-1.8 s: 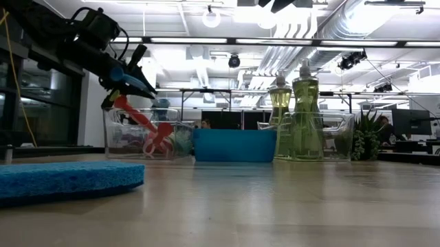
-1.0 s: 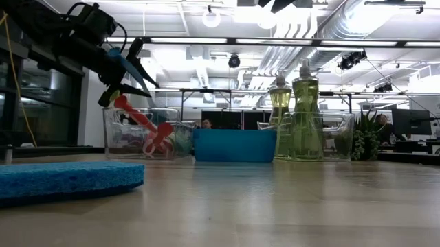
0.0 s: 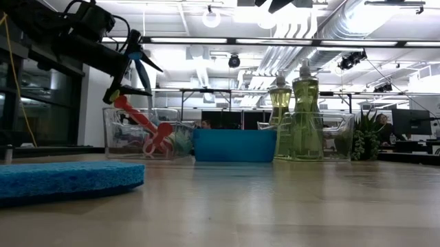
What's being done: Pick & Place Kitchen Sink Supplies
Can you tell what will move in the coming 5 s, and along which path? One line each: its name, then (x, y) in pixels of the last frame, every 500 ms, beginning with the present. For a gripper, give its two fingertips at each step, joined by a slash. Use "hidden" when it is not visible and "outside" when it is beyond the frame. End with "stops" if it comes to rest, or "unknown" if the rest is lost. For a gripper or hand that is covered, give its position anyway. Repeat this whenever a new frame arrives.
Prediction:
blue dish brush: (145, 89) (147, 94) (152, 102) (155, 105) (162, 125) stops
robot's left gripper: (152, 91)/(161, 70) (152, 95)/(162, 74) (153, 102)/(163, 84) (153, 96)/(161, 81) (146, 103)/(153, 89) (154, 90)/(155, 72) (141, 65)/(134, 40) (107, 41)/(87, 11) (46, 44)/outside outside outside
robot's right gripper: (258, 7)/(270, 14) (255, 11)/(267, 18) (252, 13)/(265, 20) (252, 13)/(265, 21) (252, 13)/(265, 21) (253, 13)/(266, 22) (255, 14)/(267, 22) (254, 14)/(266, 22) (254, 14)/(265, 21) (264, 19)/(272, 25) (273, 17)/(278, 22)

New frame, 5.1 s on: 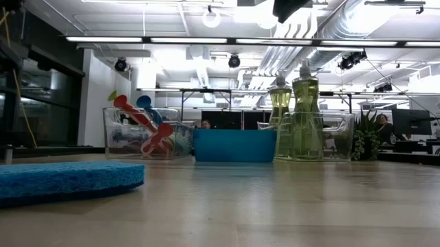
robot's left gripper: outside outside outside outside outside (0, 145)/outside outside outside outside outside (17, 141)/outside

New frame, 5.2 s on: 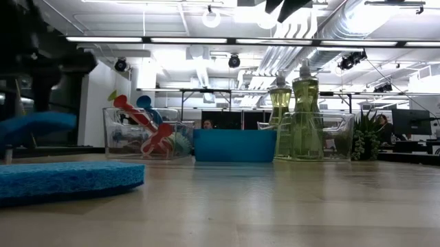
blue sponge: (33, 128) (113, 69) (157, 42) (178, 29) (184, 24) (186, 22) (186, 23) (192, 23) (199, 22) (220, 32) (226, 36)
robot's left gripper: (51, 122)/(29, 126) (127, 64)/(118, 71) (168, 36)/(164, 43) (187, 23)/(184, 30) (188, 20)/(186, 28) (189, 20)/(187, 27) (190, 20)/(187, 27) (191, 20)/(188, 28) (190, 11)/(184, 28) (157, 19)/(149, 34) (138, 18)/(134, 29)
robot's right gripper: (268, 15)/(279, 22) outside/(254, 6) outside outside outside/(208, 3) outside/(202, 13) (193, 2)/(197, 6) (194, 3)/(194, 4) (203, 4)/(203, 5) (229, 16)/(229, 16) (235, 20)/(235, 20)

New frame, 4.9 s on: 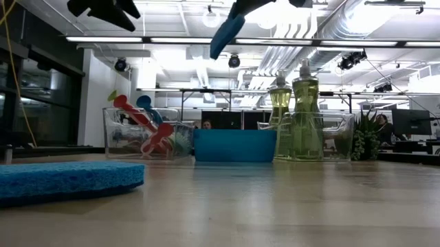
blue sponge: (227, 32) (225, 49) (217, 64) (210, 77) (208, 87) (205, 97) (204, 107) (206, 113) (208, 115) (211, 117) (213, 119)
robot's left gripper: (139, 18)/(135, 29) (134, 21)/(129, 32) (126, 22)/(119, 34) (114, 20)/(107, 28) (111, 20)/(103, 28) stops
robot's right gripper: (235, 18)/(235, 18) (233, 36)/(234, 36) (228, 52)/(228, 53) (215, 71)/(215, 71) (209, 79)/(210, 79) (210, 87)/(210, 87) (210, 104)/(210, 104) (211, 99)/(211, 99) (207, 87)/(207, 87) (217, 102)/(217, 102) (218, 106)/(220, 108)

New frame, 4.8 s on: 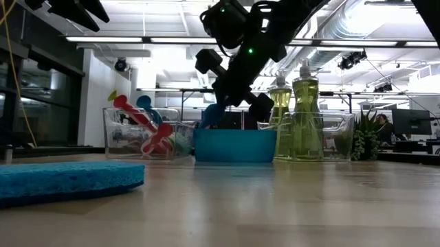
blue sponge: (212, 118) (216, 121) (225, 127) (239, 141) (243, 150) stops
robot's left gripper: (109, 22)/(101, 30) (109, 23)/(100, 30) (109, 23)/(100, 30) (109, 23)/(100, 30) (109, 24)/(99, 30) (110, 23)/(97, 23) (126, 36)/(113, 33) (138, 48)/(123, 41) (118, 54)/(95, 36) (86, 59)/(53, 26) (118, 80)/(96, 55)
robot's right gripper: (219, 105)/(220, 106) (217, 105)/(223, 111) (215, 93)/(226, 103) (219, 68)/(229, 78) (196, 42)/(208, 55) (184, 23)/(195, 39) outside/(241, 11) (275, 2)/(282, 22) (297, 13)/(301, 33) (305, 2)/(304, 25) (312, 8)/(310, 32)

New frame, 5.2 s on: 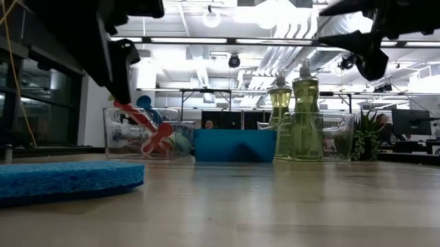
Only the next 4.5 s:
blue sponge: (67, 183) (67, 183) (67, 183) (76, 183) (82, 183) (82, 183) (82, 182) (81, 179) (85, 169) (170, 125)
robot's left gripper: (133, 86)/(117, 65) (75, 77)/(78, 35) (60, 119)/(82, 56) (121, 112)/(153, 41) (79, 99)/(99, 60) (100, 136)/(120, 116) (99, 167)/(114, 157) (82, 182)/(87, 185) (108, 145)/(108, 146) (181, 104)/(183, 102)
robot's right gripper: (319, 13)/(317, 36) (348, 7)/(338, 32) (374, 4)/(356, 34) (384, 14)/(365, 44) (379, 20)/(362, 48) (378, 31)/(364, 59) (377, 38)/(364, 65) (376, 40)/(364, 67) (374, 29)/(363, 59) (353, 40)/(349, 69)

